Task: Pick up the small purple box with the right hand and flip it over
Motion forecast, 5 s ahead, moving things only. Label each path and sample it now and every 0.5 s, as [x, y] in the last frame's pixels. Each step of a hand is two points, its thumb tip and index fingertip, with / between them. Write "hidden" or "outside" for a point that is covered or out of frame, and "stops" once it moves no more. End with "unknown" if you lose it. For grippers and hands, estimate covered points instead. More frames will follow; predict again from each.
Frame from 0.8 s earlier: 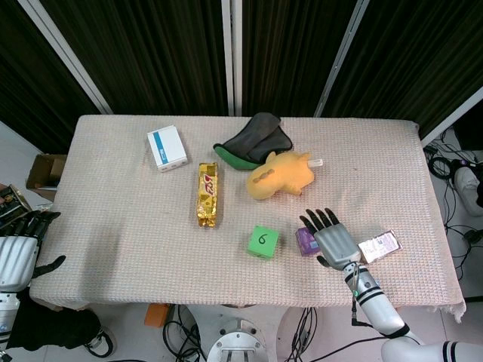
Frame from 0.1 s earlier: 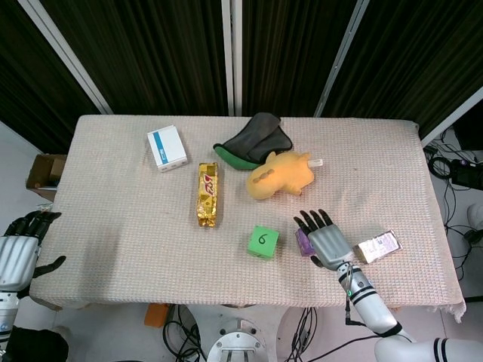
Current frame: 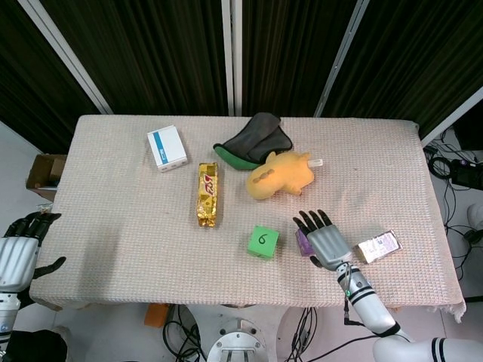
small purple box: [307, 241] [306, 241] [294, 239] [320, 235] [324, 235] [323, 235] [321, 235] [293, 238] [300, 235] [309, 235] [309, 235]
right robot hand: [311, 256]/[294, 218] [309, 253]/[292, 215] [297, 252]/[282, 213] [322, 248]/[309, 210] [328, 250]/[311, 212] [327, 248]/[308, 211] [320, 246]/[303, 209] [294, 251]/[281, 210] [303, 248]/[294, 206] [313, 247]/[306, 205] [349, 247]/[344, 203]

